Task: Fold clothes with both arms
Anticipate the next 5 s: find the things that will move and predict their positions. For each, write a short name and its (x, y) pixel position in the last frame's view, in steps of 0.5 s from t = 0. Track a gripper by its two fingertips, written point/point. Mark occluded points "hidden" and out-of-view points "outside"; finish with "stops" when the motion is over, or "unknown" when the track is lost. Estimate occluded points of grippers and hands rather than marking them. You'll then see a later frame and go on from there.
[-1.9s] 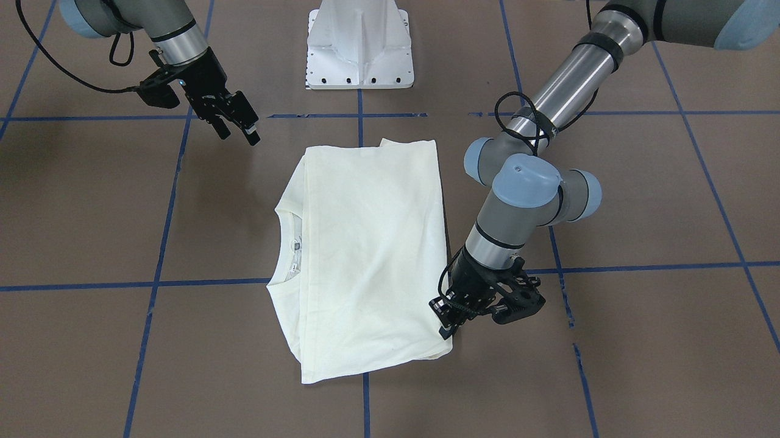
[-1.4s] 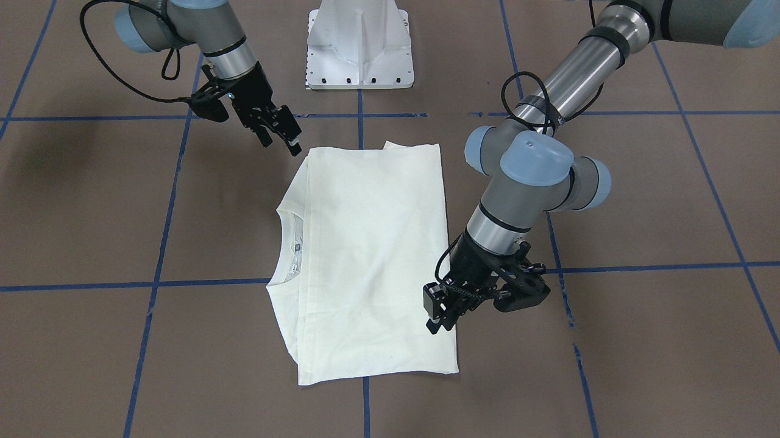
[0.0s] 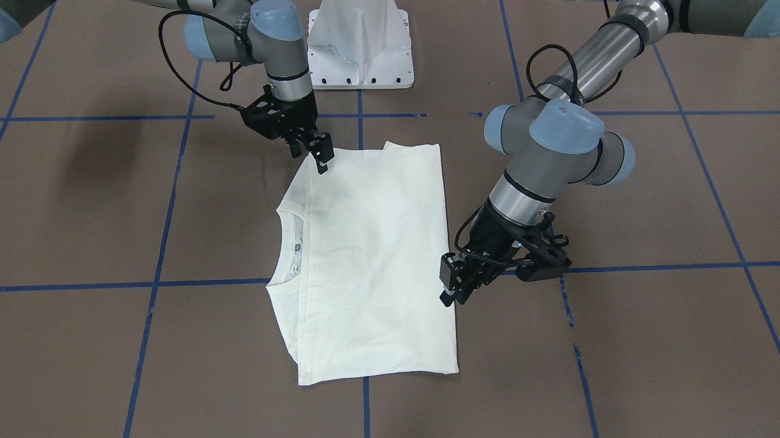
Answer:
white t-shirt: (367, 263) (367, 263) (367, 263) (367, 263) (364, 258) (363, 255) (363, 255) (363, 253) (361, 248) (347, 213) (339, 200)
robot's left gripper: (457, 302)/(444, 304) (460, 298)/(447, 300) (460, 298)/(447, 300) (456, 295)/(443, 296) (445, 236)/(432, 236) (441, 171)/(427, 173) (432, 148)/(418, 152) (429, 147)/(419, 150) (423, 145)/(423, 145) (427, 110)/(427, 110) (413, 122)/(412, 122)
robot's right gripper: (323, 173)/(298, 158) (321, 171)/(300, 158) (316, 166)/(309, 161) (314, 162)/(313, 161) (307, 151)/(305, 151) (303, 151)/(301, 151) (302, 152)/(300, 151) (302, 151)/(301, 150) (305, 147)/(303, 147) (301, 100)/(299, 99) (283, 105)/(281, 105)

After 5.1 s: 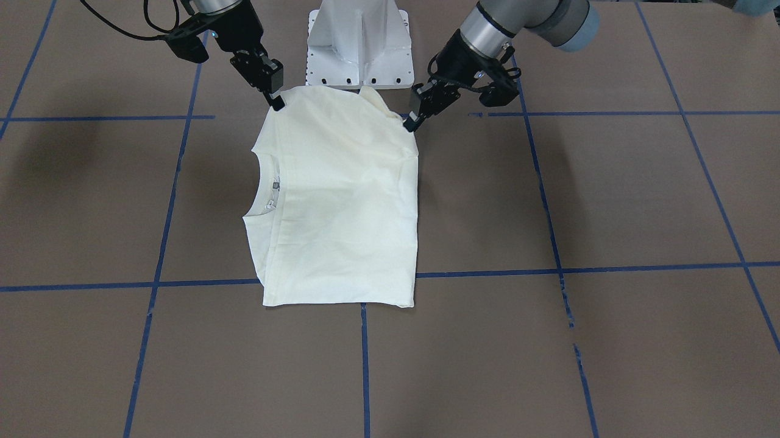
white t-shirt: (338, 198) (336, 224) (334, 247) (336, 252) (338, 257) (339, 261) (339, 261) (338, 261) (336, 261) stops
robot's left gripper: (408, 131)/(407, 131) (398, 209)/(398, 209) (403, 242)/(402, 242) (401, 253)/(401, 254) (410, 276)/(408, 277) (448, 278)/(438, 279) (417, 253)/(417, 253) (394, 225)/(394, 225) (400, 200)/(399, 200) (400, 183)/(400, 183) (384, 178)/(384, 178)
robot's right gripper: (280, 110)/(279, 110) (271, 173)/(269, 172) (271, 220)/(269, 219) (274, 255)/(273, 253) (278, 276)/(276, 274) (275, 285)/(274, 284) (274, 285)/(273, 284) (274, 285)/(273, 284) (273, 286)/(272, 284) (271, 286)/(270, 285) (266, 290)/(264, 289)

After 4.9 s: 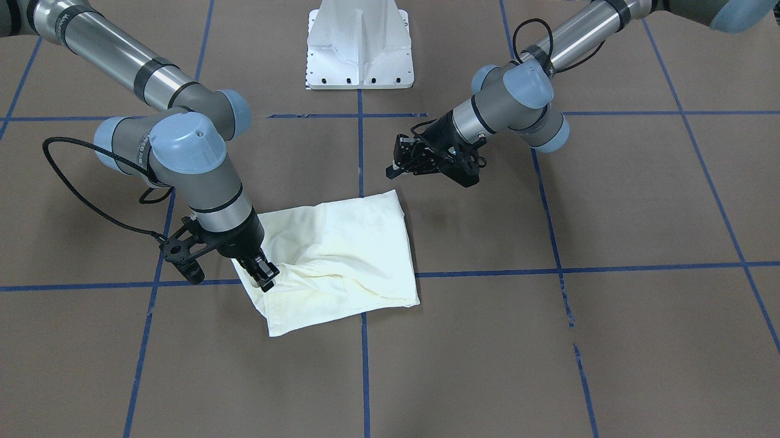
robot's left gripper: (388, 176)/(388, 176) (369, 198)/(369, 198) (366, 219)/(366, 219) (384, 229)/(383, 229) (414, 234)/(414, 234) (494, 256)/(494, 256) (635, 275)/(635, 275) outside outside outside outside
robot's right gripper: (268, 288)/(266, 287) (234, 323)/(214, 312) (219, 331)/(181, 311) (219, 331)/(180, 311) (209, 329)/(170, 309) (120, 325)/(82, 306) (13, 321)/outside outside outside outside outside

